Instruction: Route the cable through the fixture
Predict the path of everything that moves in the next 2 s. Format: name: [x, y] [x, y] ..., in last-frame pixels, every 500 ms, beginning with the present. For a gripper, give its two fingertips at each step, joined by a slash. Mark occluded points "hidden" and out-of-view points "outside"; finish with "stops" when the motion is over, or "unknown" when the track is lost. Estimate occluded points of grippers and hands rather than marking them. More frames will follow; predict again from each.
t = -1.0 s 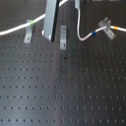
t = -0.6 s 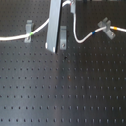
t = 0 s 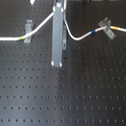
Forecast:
robot gripper: [62, 20]/[62, 18] [63, 27]/[63, 25] [60, 28]/[60, 26] [57, 30]/[58, 27] [55, 31]/[55, 28]

